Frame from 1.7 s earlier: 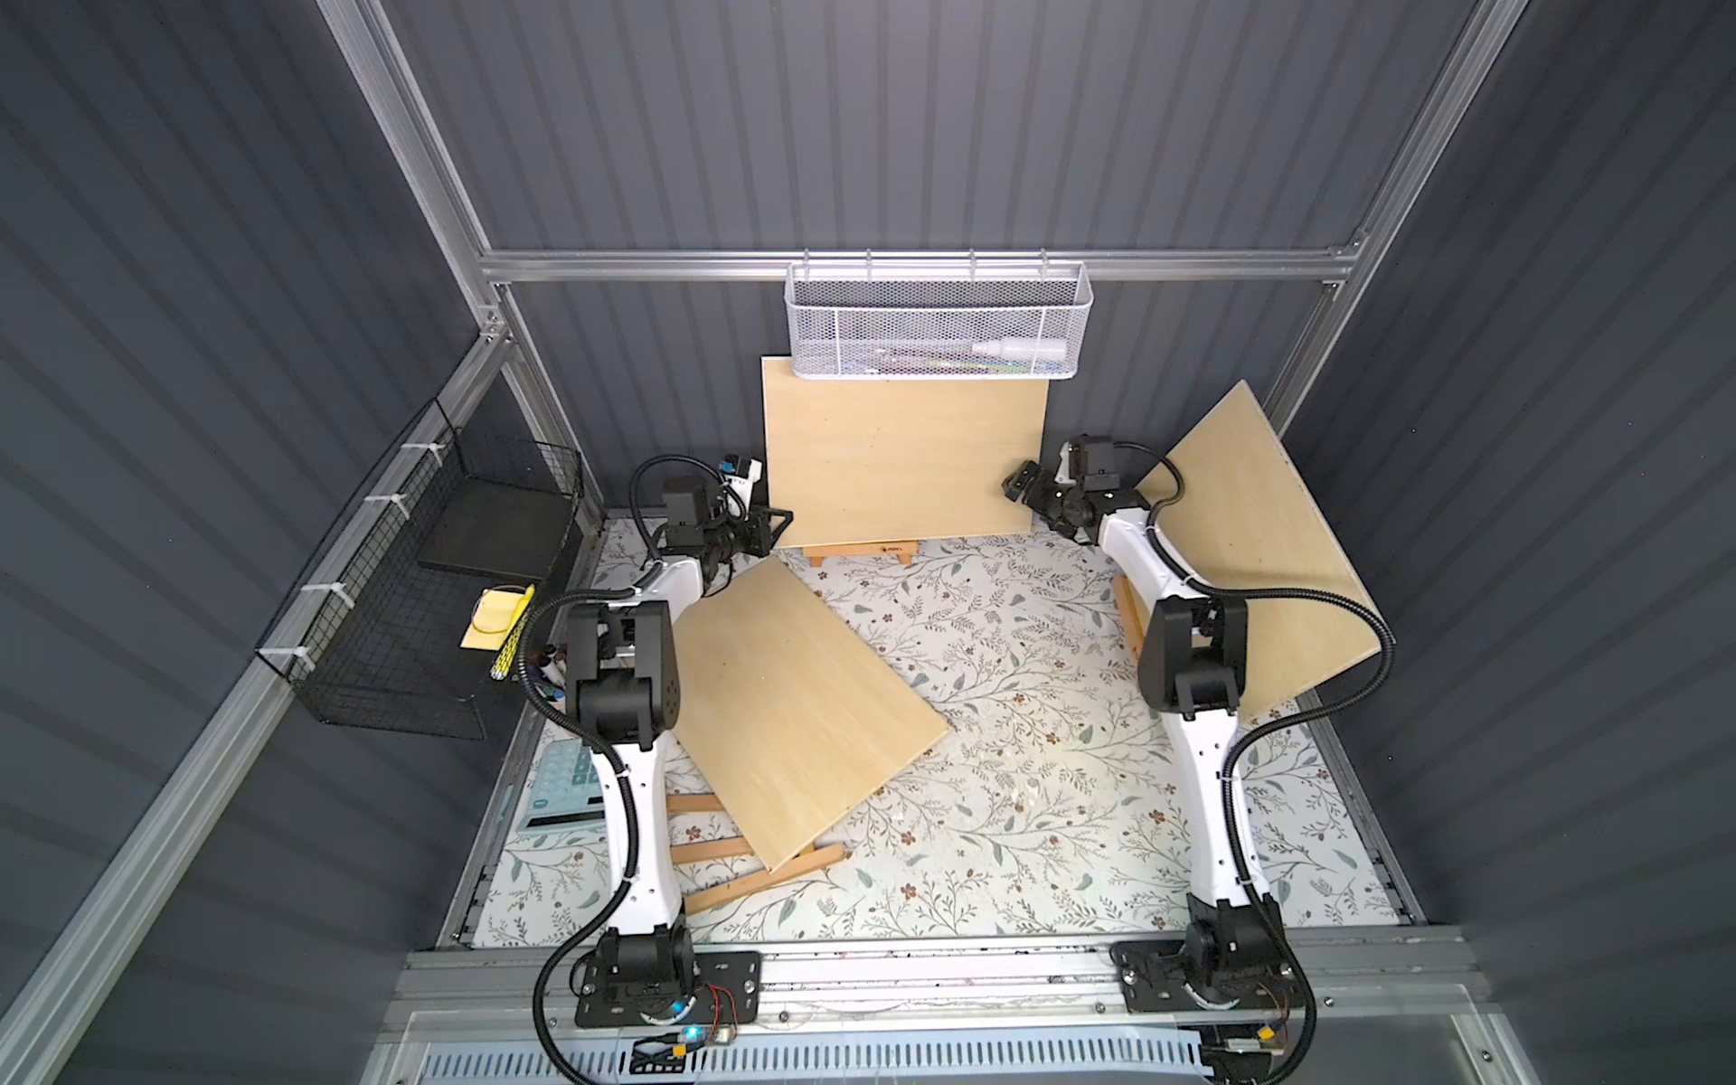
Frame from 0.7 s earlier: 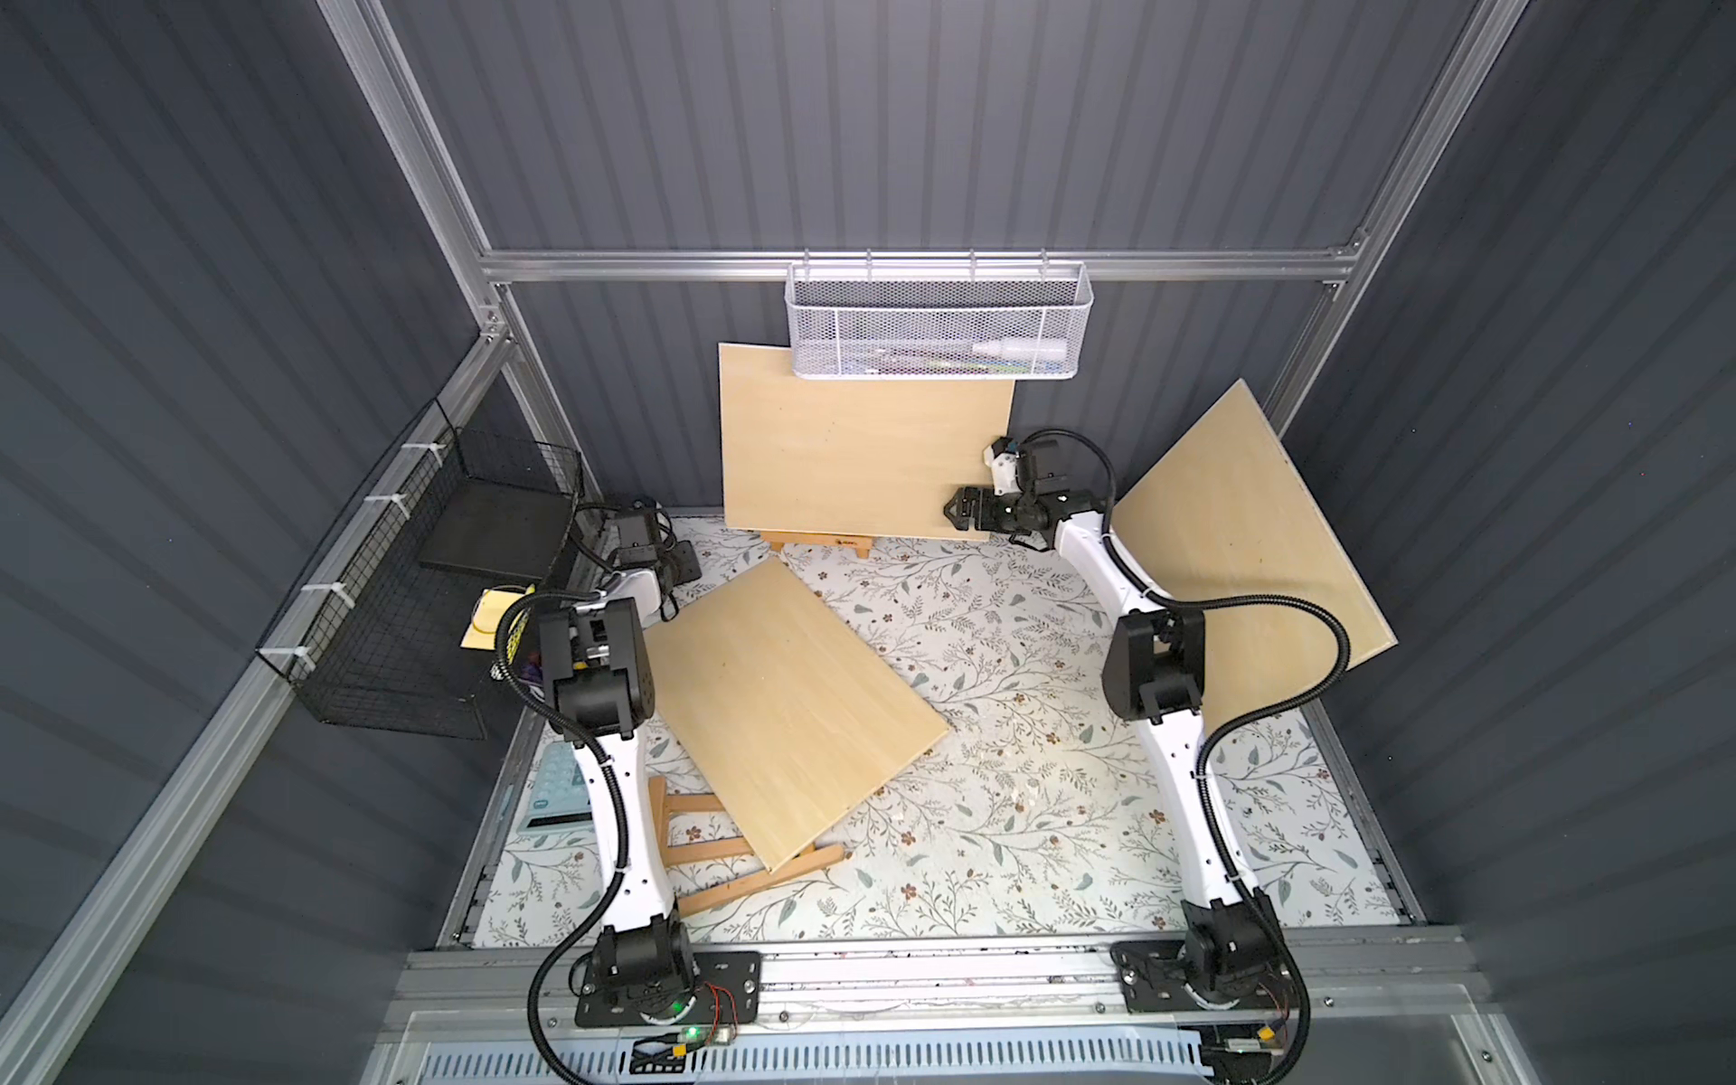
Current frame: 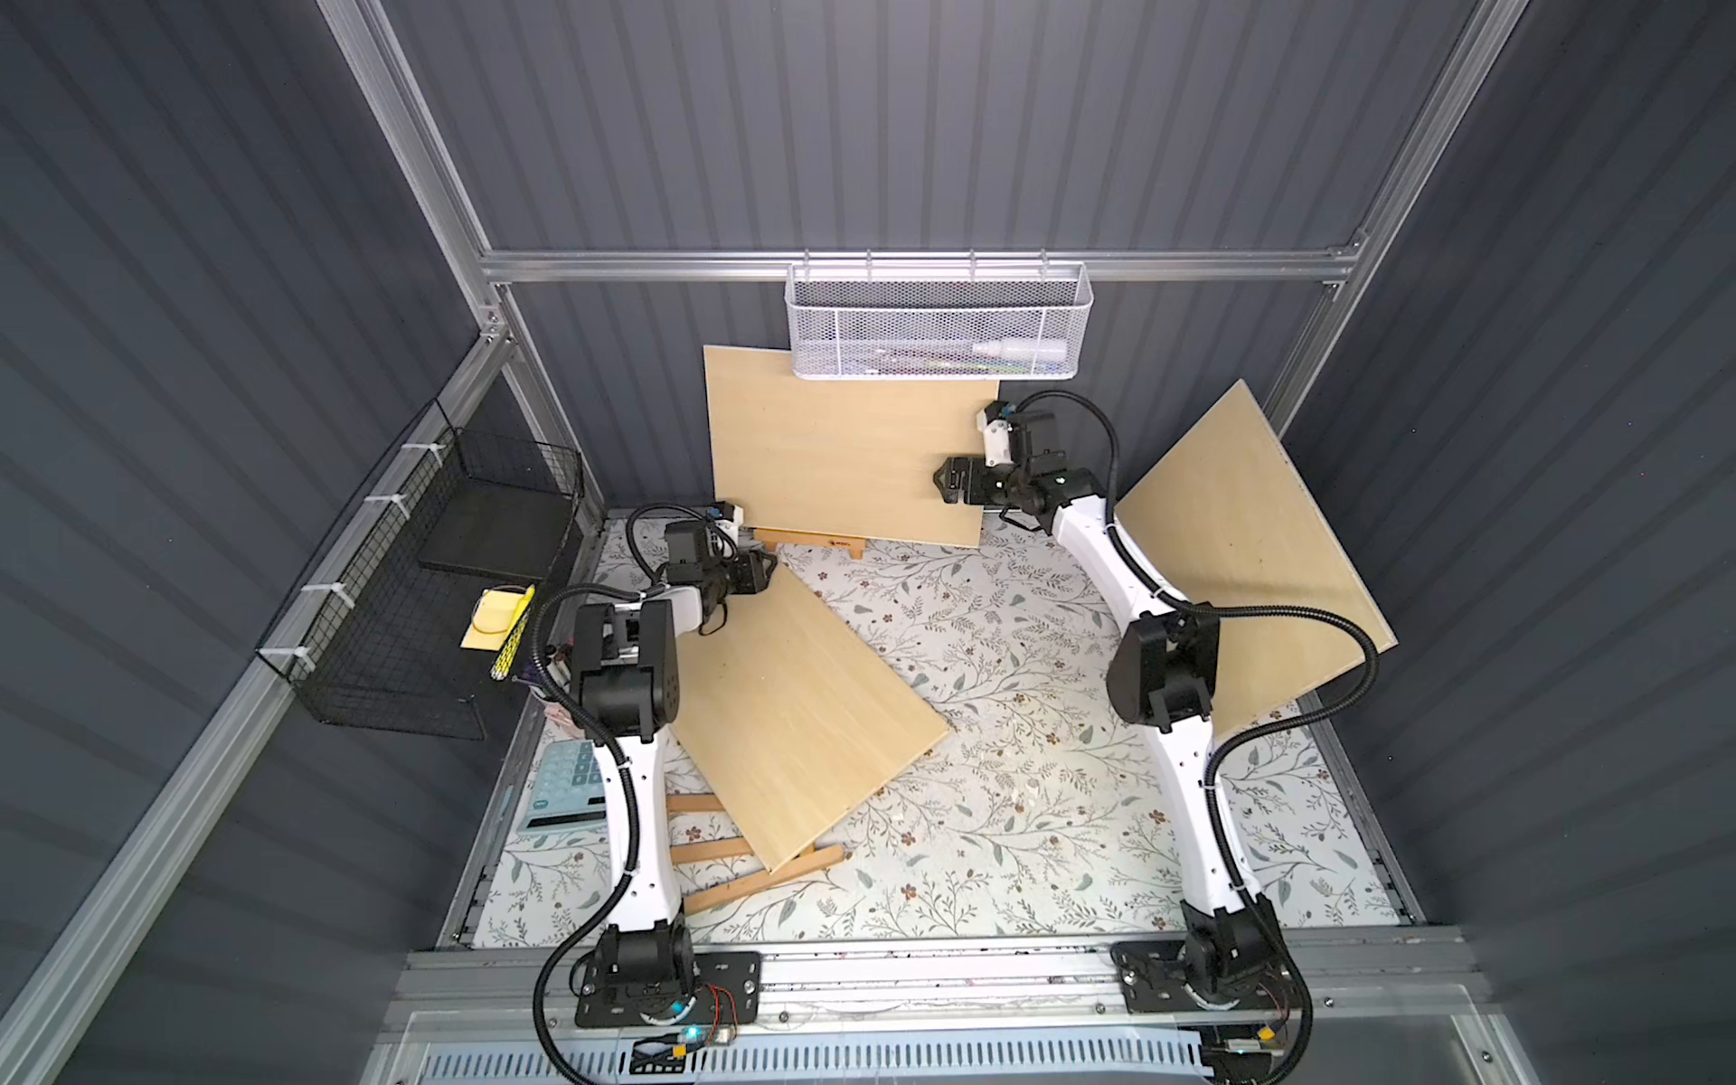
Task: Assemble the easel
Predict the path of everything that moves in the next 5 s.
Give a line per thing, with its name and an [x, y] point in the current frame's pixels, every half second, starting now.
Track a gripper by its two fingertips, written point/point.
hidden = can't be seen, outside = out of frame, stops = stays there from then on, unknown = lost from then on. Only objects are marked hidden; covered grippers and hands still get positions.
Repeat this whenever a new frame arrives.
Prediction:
plywood board: [852, 450] [837, 450] [814, 450] stops
plywood board: [781, 703] [781, 703] [781, 703] [781, 703] [781, 703] [781, 703] [781, 703] [781, 703] [791, 695] [799, 680] [804, 670]
robot's left gripper: [752, 561]/[775, 560] [759, 555]/[781, 555] [784, 547]/[806, 548] [784, 550]/[808, 550] [738, 526]/[781, 522] [694, 701]/[752, 676] [689, 770]/[751, 740] [697, 785]/[756, 749] [727, 764]/[774, 733] [732, 736]/[770, 712] [739, 701]/[752, 689]
robot's right gripper: [933, 478]/[980, 479] [925, 475]/[970, 477] [888, 494]/[931, 495] [887, 509]/[932, 511] [941, 539]/[993, 538] [857, 700]/[901, 681] [866, 710]/[913, 695] [866, 717]/[912, 702] [869, 714]/[913, 699] [873, 708]/[916, 699] [878, 703]/[922, 701]

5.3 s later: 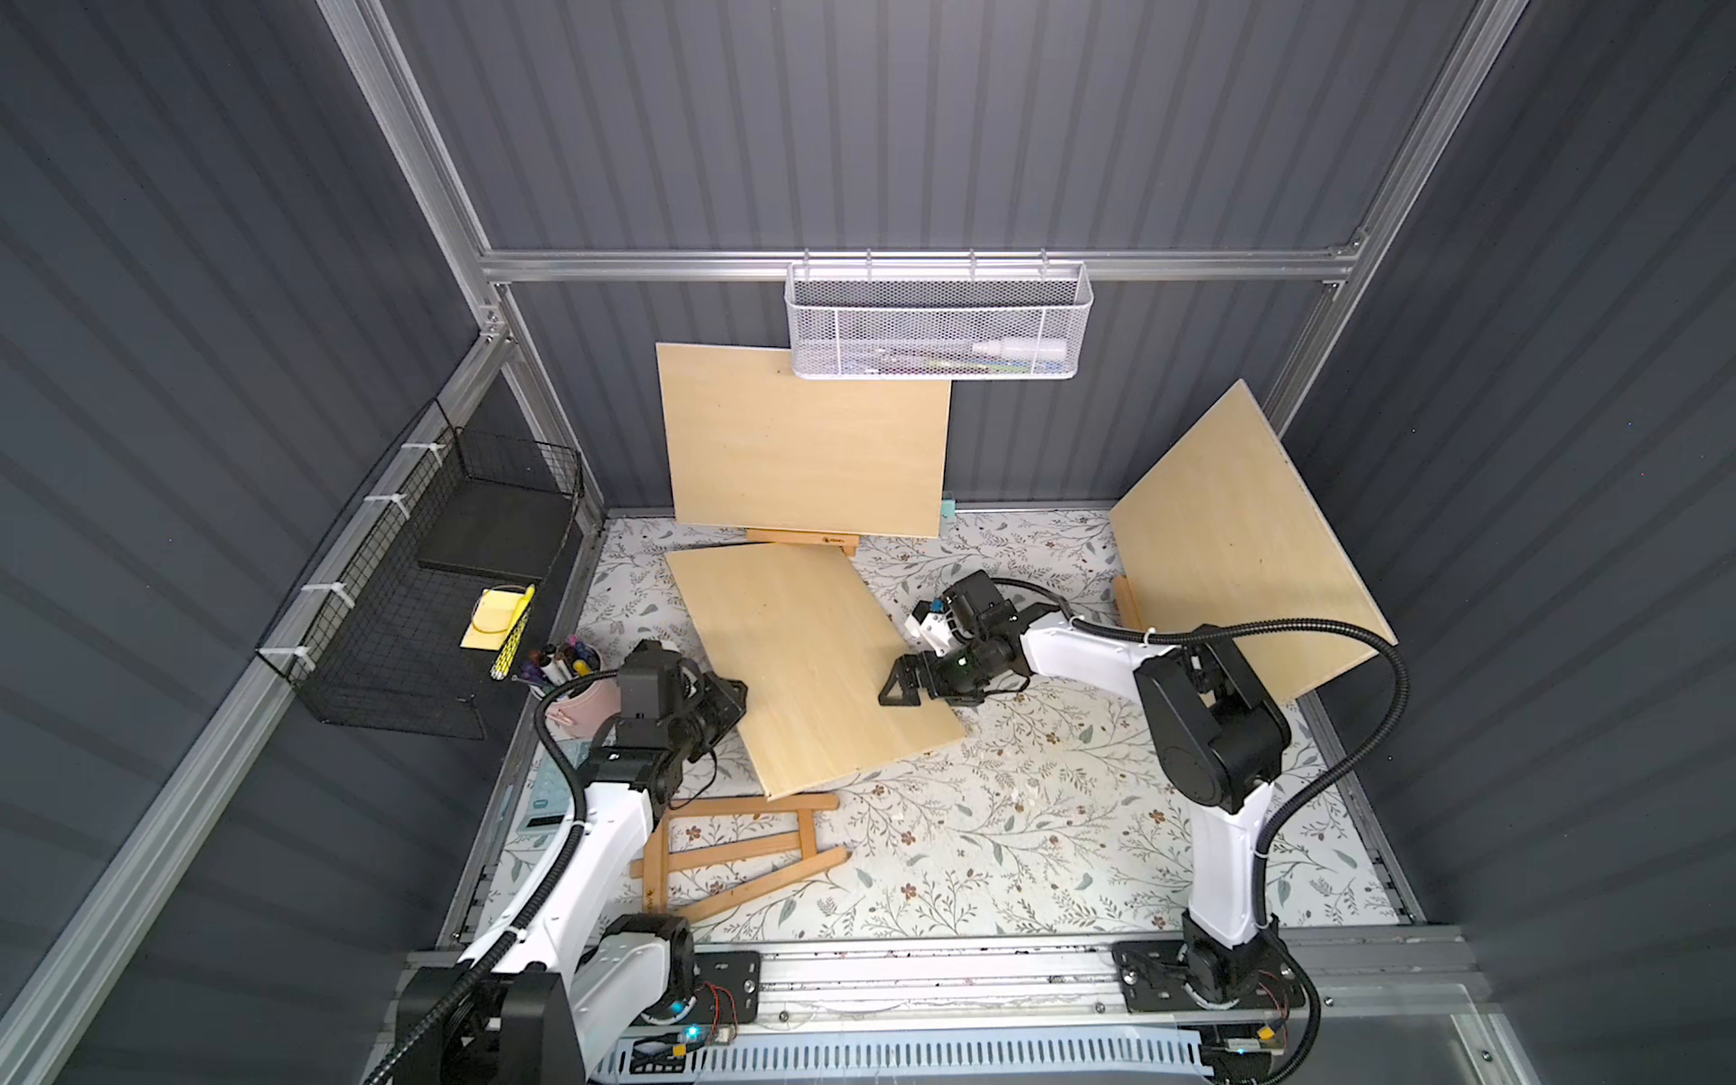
plywood board: [808, 665] [805, 668] [779, 660] [754, 615] [705, 555] [644, 511] [656, 519] [719, 561] [734, 580] [728, 576] [712, 533]
small wooden easel: [732, 846] [732, 846] [732, 846] [732, 846] [732, 846] [739, 847] [799, 820] [874, 775] stops
robot's left gripper: [741, 694]/[750, 685] [751, 675]/[756, 671] [719, 658]/[724, 655] [718, 616]/[723, 613] [664, 522]/[670, 518] [618, 539]/[624, 536] [617, 532]/[624, 529] [704, 589]/[709, 586] [700, 584]/[705, 582] [697, 583]/[702, 580] [681, 543]/[686, 540]
robot's right gripper: [881, 704]/[925, 703] [862, 717]/[904, 700] [859, 759]/[895, 722] [861, 783]/[892, 725] [841, 833]/[859, 764] [796, 843]/[808, 773] [854, 829]/[871, 763] [940, 728]/[981, 675] [937, 759]/[973, 736] [934, 763]/[951, 753] [940, 752]/[948, 747]

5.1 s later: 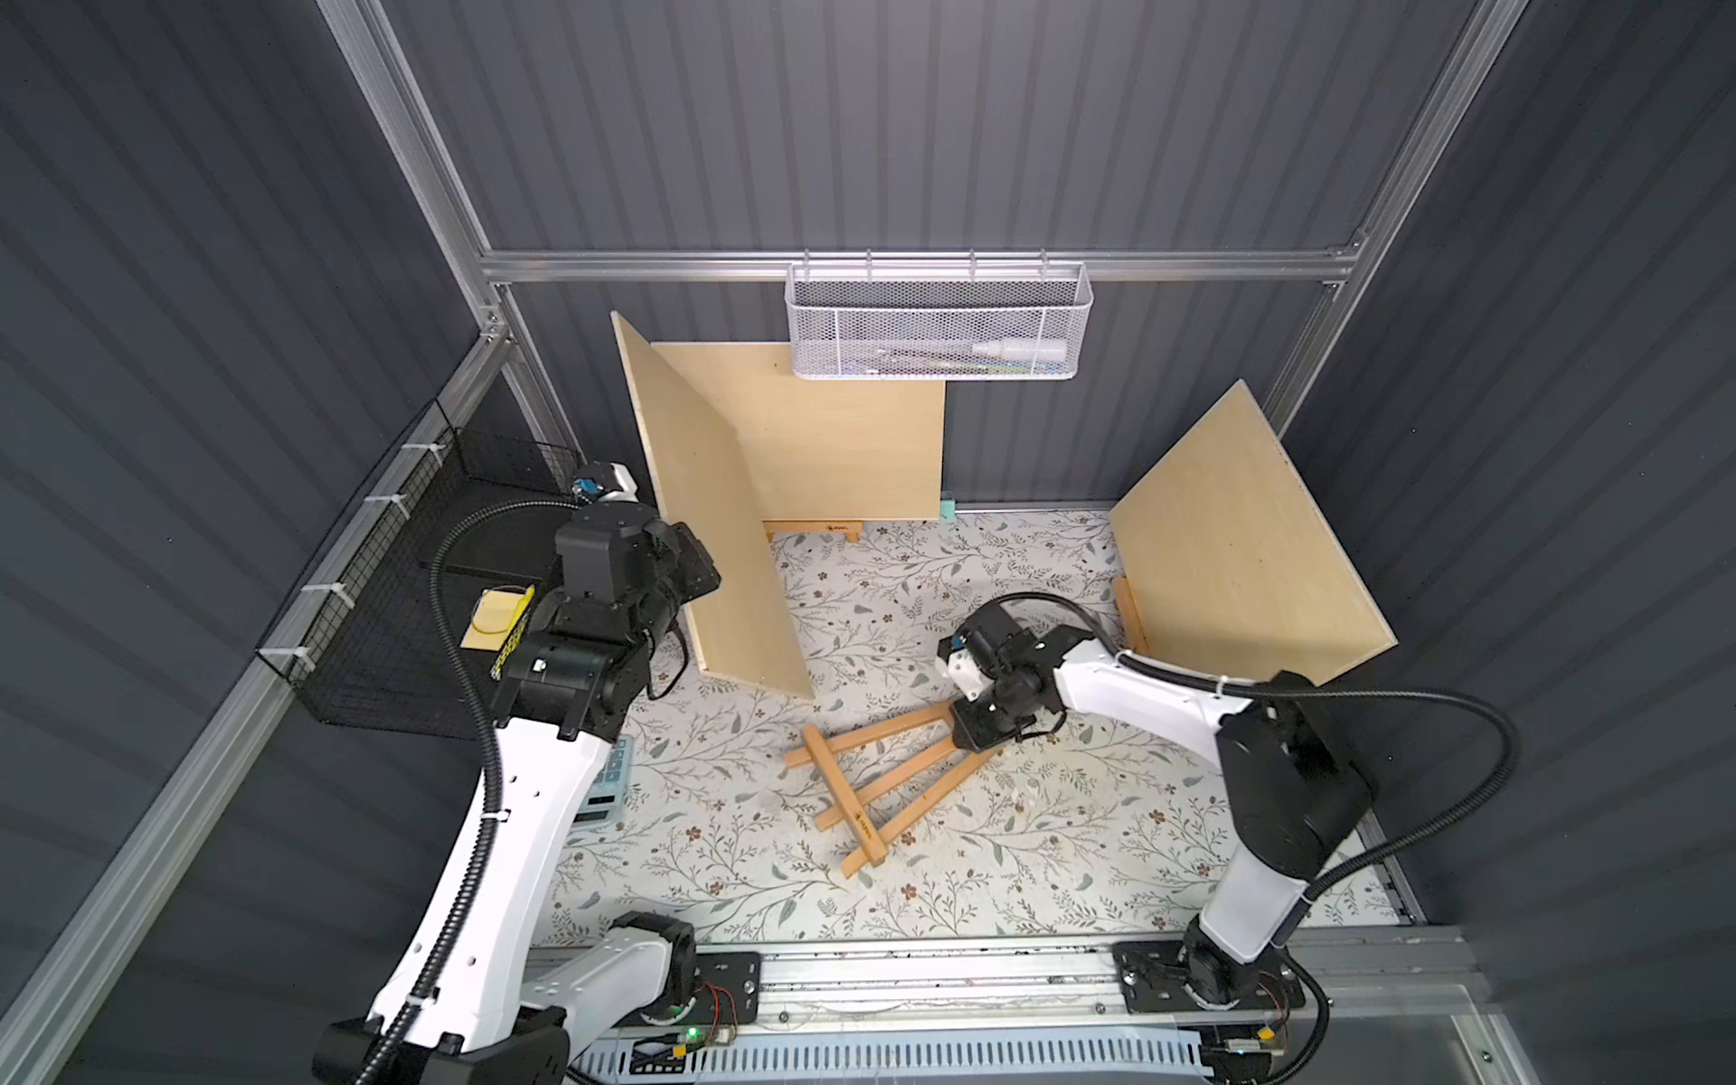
plywood board: [708, 518] [689, 499] [741, 541] [745, 554] [746, 558] [746, 563] [744, 578] [796, 596] [913, 603] [892, 534] [865, 517]
small wooden easel: [890, 773] [971, 665] [1026, 618] [1037, 650] [1070, 637] [1025, 663] [1006, 670] [998, 669] [998, 662] [992, 662] [964, 656]
robot's left gripper: [676, 536]/[682, 534] [667, 522]/[673, 519] [705, 540]/[710, 537] [706, 549]/[711, 547] [704, 549]/[709, 547] [703, 552]/[709, 550] [698, 557]/[704, 554] [744, 581]/[749, 579] [893, 592]/[899, 592] [881, 532]/[888, 532] [855, 530]/[863, 531]
robot's right gripper: [958, 740]/[968, 736] [1049, 644]/[1060, 642] [1110, 567]/[1123, 560] [1095, 577]/[1104, 567] [1116, 570]/[1125, 561] [1069, 603]/[1078, 594] [1059, 611]/[1072, 602] [983, 608]/[1030, 593] [1058, 578]/[1113, 579] [1062, 712]/[1112, 718] [980, 757]/[1023, 749]

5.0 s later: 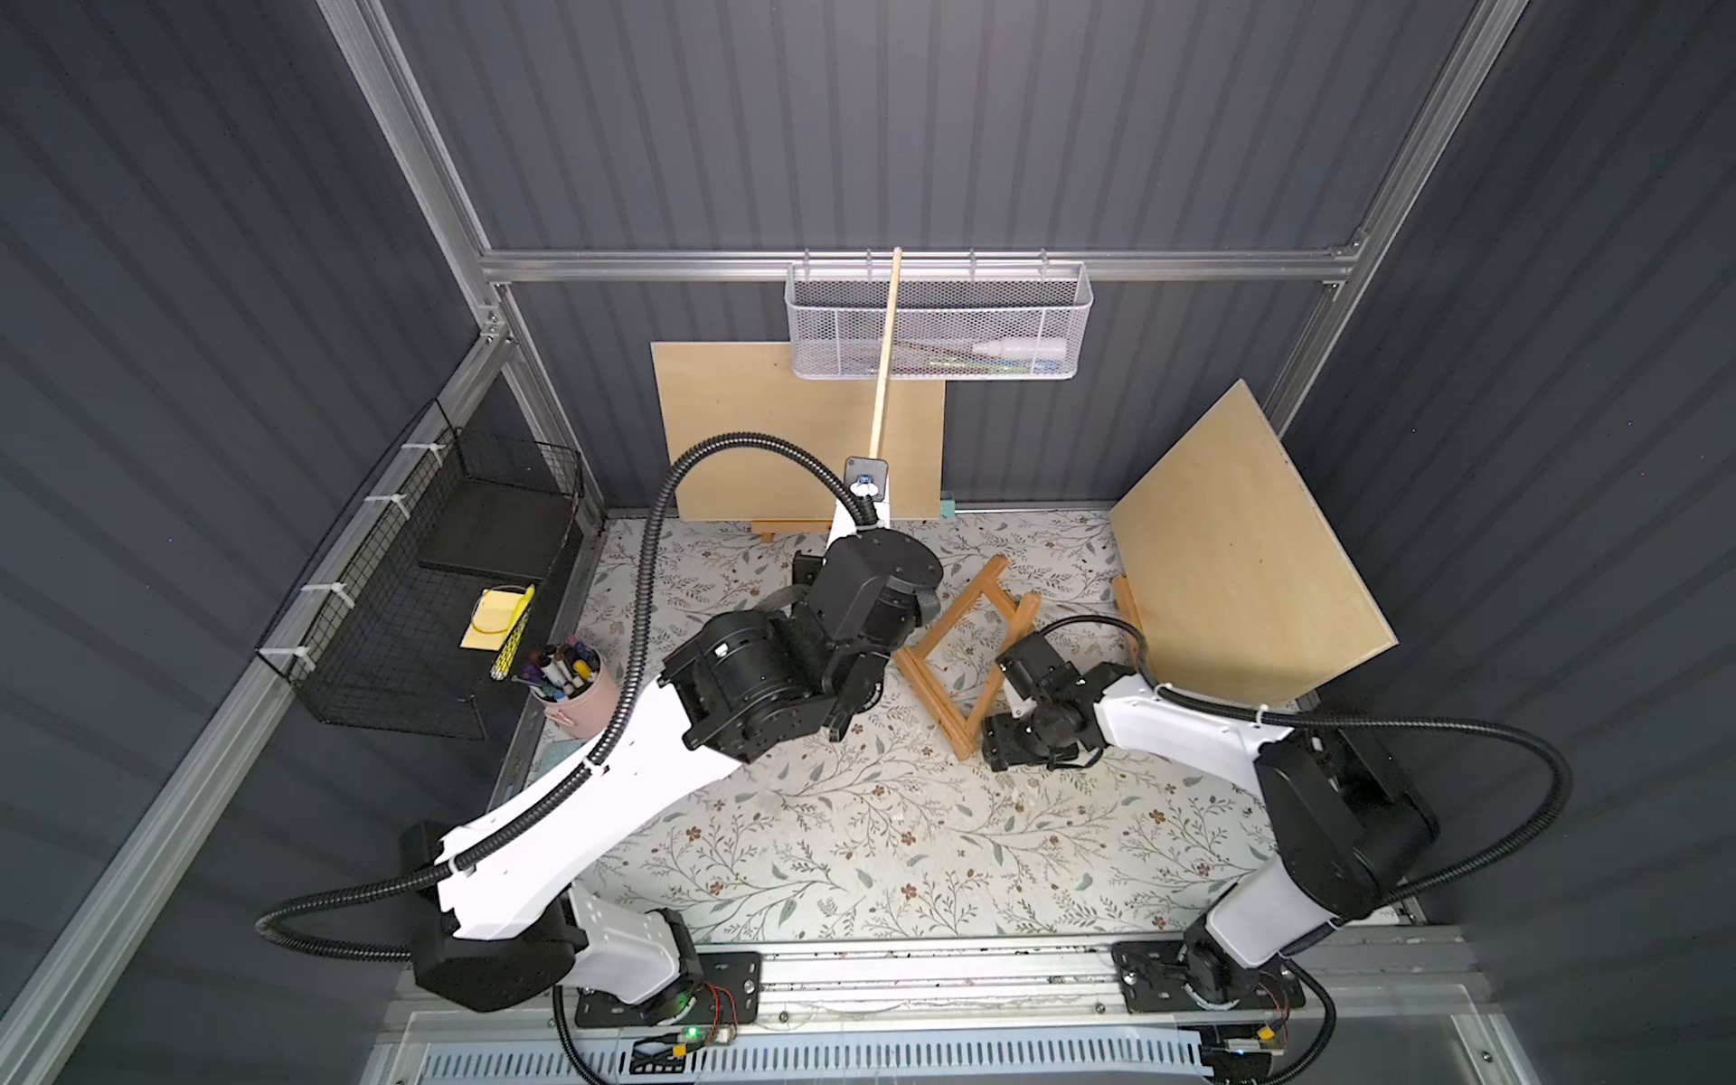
plywood board: [868, 515] [819, 536] [810, 584] [847, 639] [875, 641] [905, 643] [923, 641] [941, 637] stops
small wooden easel: [968, 656] [906, 646] [872, 639] [882, 637] [892, 641] [903, 651] [907, 665] stops
robot's left gripper: [856, 530]/[863, 531] [829, 539]/[836, 538] [821, 586]/[827, 584] [838, 634]/[845, 632] [841, 627]/[880, 616] [863, 605]/[921, 590] [867, 577]/[949, 563] [819, 510]/[905, 495] [658, 632]/[731, 620] [618, 684]/[683, 666] [633, 686]/[697, 671]
robot's right gripper: [986, 754]/[1029, 748] [896, 725]/[935, 710] [926, 639]/[974, 624] [952, 643]/[1003, 629] [960, 639]/[1012, 625] [987, 630]/[1043, 616] [1051, 593]/[1115, 586] [1094, 577]/[1164, 580] [1101, 659]/[1172, 657] [1097, 670]/[1163, 665] [1102, 651]/[1162, 648]

